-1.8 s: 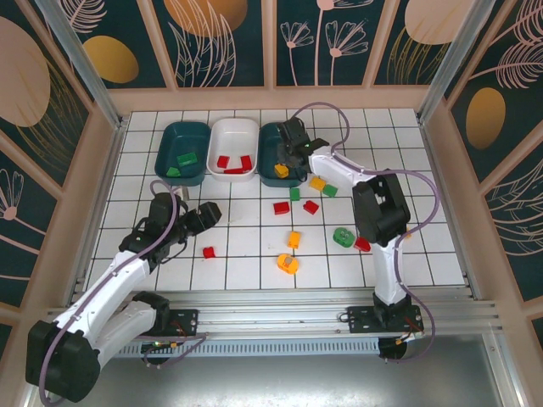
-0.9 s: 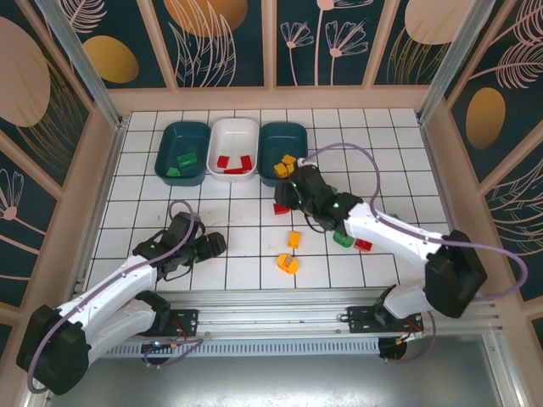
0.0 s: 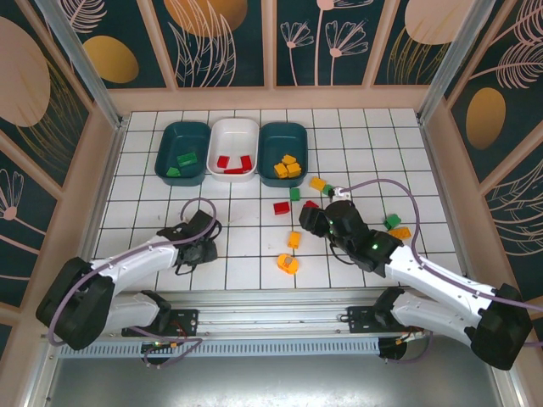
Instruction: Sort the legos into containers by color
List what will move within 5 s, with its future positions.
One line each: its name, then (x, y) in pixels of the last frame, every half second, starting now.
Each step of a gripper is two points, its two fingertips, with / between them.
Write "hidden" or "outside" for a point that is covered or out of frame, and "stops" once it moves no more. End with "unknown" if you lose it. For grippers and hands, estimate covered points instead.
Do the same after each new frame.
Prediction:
green square brick: (294, 194) (294, 194) (294, 194) (294, 194) hidden hidden hidden hidden hidden hidden (194, 166)
robot's left gripper: (200, 254)/(209, 252) (219, 209)/(228, 207) (236, 157)/(243, 155) (235, 156)/(250, 152) (218, 170)/(239, 162) (199, 187)/(222, 176) (191, 196)/(215, 185) (178, 229)/(201, 213) (190, 245)/(205, 226) (196, 247)/(210, 228) (195, 235)/(211, 219)
robot's right gripper: (304, 211)/(319, 214) (311, 206)/(325, 210) (318, 199)/(333, 203) (311, 197)/(327, 199) (292, 194)/(307, 194) (287, 196)/(301, 196) (289, 194)/(297, 194) (262, 190)/(270, 189) (207, 178)/(214, 176) (180, 164)/(192, 160) (202, 162)/(217, 158)

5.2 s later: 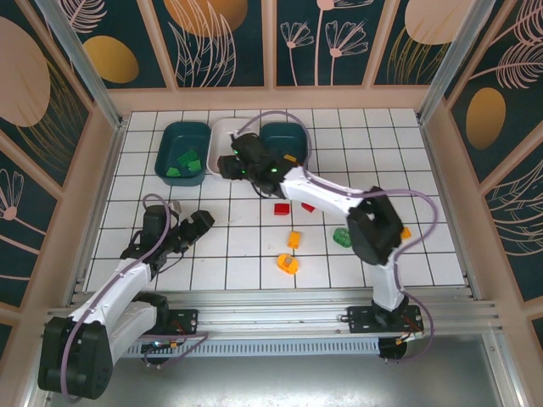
red rectangular brick: (282, 208) hidden hidden hidden hidden hidden (247, 206) hidden hidden (236, 168) (232, 170)
robot's left gripper: (196, 233)/(211, 219) (221, 231)/(239, 220) (221, 228)/(239, 218) (220, 228)/(239, 217) (189, 219)/(204, 200) (192, 228)/(207, 209) (192, 228)/(208, 210) (192, 228)/(208, 210) (194, 228)/(209, 211) (198, 229)/(213, 212) (215, 225)/(231, 215)
robot's right gripper: (225, 163)/(243, 160) (270, 210)/(291, 209) (275, 209)/(292, 208) (280, 204)/(290, 203) (243, 178)/(252, 177) (237, 188)/(257, 186) (242, 196)/(257, 198) (246, 197)/(253, 198) (235, 164)/(242, 165) (233, 148)/(247, 148) (284, 178)/(301, 179)

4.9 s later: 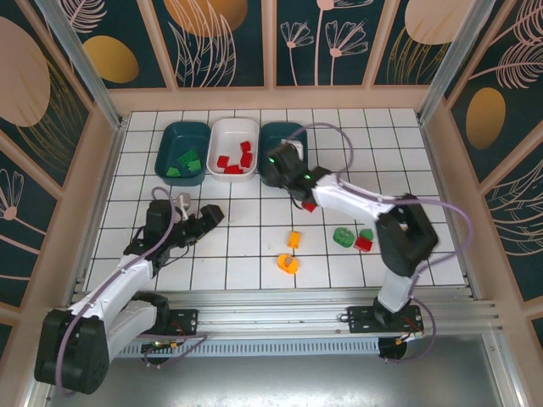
rounded yellow printed brick: (288, 264) (288, 264) hidden hidden hidden hidden hidden (288, 164) stops
robot's left gripper: (208, 226)/(223, 213) (268, 236)/(294, 246) (274, 255)/(299, 269) (276, 256)/(292, 265) (280, 209)/(298, 216) (278, 158)/(294, 158) (274, 153)/(301, 155) (226, 158)/(255, 157) (219, 202)/(245, 198) (221, 211)/(246, 205) (215, 215)/(240, 207)
robot's right gripper: (274, 171)/(290, 172) (330, 198)/(348, 204) (342, 197)/(362, 206) (341, 199)/(360, 207) (339, 198)/(357, 206) (336, 197)/(354, 205) (316, 202)/(335, 207) (304, 202)/(324, 200) (303, 203)/(321, 199) (310, 199)/(321, 198) (300, 197)/(308, 196)

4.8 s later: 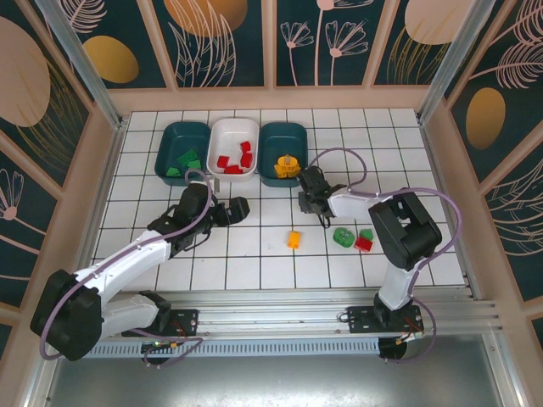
yellow sloped brick: (294, 240) (294, 240) (294, 240) hidden hidden hidden hidden hidden hidden (278, 145) (278, 145)
robot's left gripper: (220, 211)/(245, 205) (198, 225)/(219, 211) (193, 229)/(208, 215) (202, 234)/(216, 219) (209, 225)/(219, 211) (207, 234)/(216, 222) (204, 234)/(210, 220) (204, 235)/(210, 220) (205, 232)/(213, 216) (205, 228)/(212, 212) (204, 227)/(211, 210)
robot's right gripper: (307, 201)/(316, 200) (275, 173)/(284, 173) (231, 154)/(244, 152) (259, 171)/(275, 170) (286, 229)/(306, 232) (290, 234)/(299, 235) (275, 162)/(285, 162) (283, 150)/(292, 150) (280, 151)/(297, 151) (326, 165)/(339, 166) (326, 175)/(334, 176)

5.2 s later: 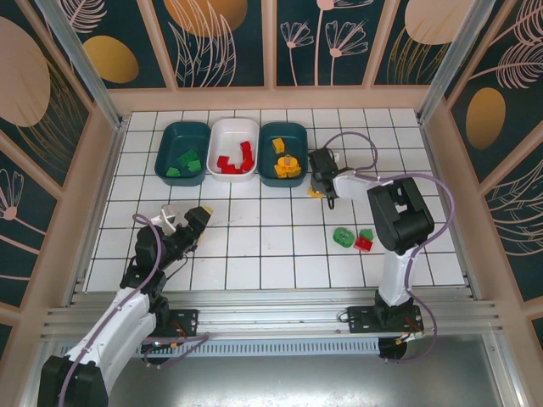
yellow rectangular brick: (316, 192) (311, 207) hidden hidden hidden hidden hidden hidden (290, 141) stops
robot's left gripper: (203, 226)/(210, 210) (202, 231)/(210, 217) (202, 232)/(209, 218) (202, 233)/(209, 218) (202, 234)/(210, 219) (202, 234)/(210, 219) (222, 236)/(232, 222) (238, 230)/(252, 219) (204, 217)/(220, 205) (189, 213)/(210, 199) (195, 219)/(214, 206)
robot's right gripper: (324, 182)/(330, 182) (310, 192)/(328, 193) (304, 202)/(318, 205) (301, 203)/(318, 206) (301, 199)/(317, 200) (299, 194)/(305, 194) (296, 149)/(302, 149) (284, 149)/(297, 150) (314, 172)/(334, 175) (326, 195)/(346, 198) (329, 192)/(339, 194)

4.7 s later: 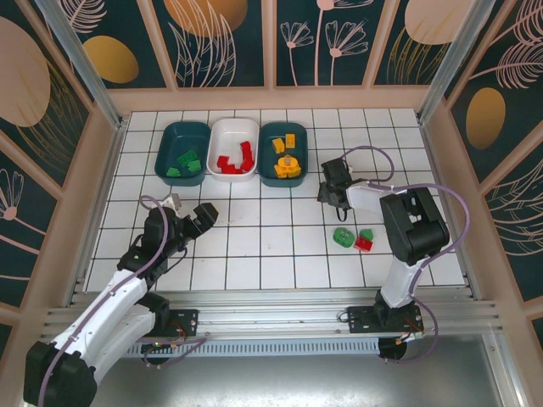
robot's left gripper: (194, 222)/(213, 208) (192, 219)/(212, 205) (172, 217)/(184, 195) (173, 222)/(185, 200) (175, 218)/(186, 197) (200, 225)/(211, 213) (219, 238)/(232, 227) stops
robot's right gripper: (326, 194)/(343, 197) (325, 189)/(336, 191) (227, 171)/(238, 170) (191, 163)/(200, 160) (188, 151)/(203, 146) (283, 181)/(304, 180) (334, 220)/(356, 225) (327, 231)/(348, 235) (332, 228)/(353, 233) (315, 240)/(335, 243) (315, 239)/(334, 241)

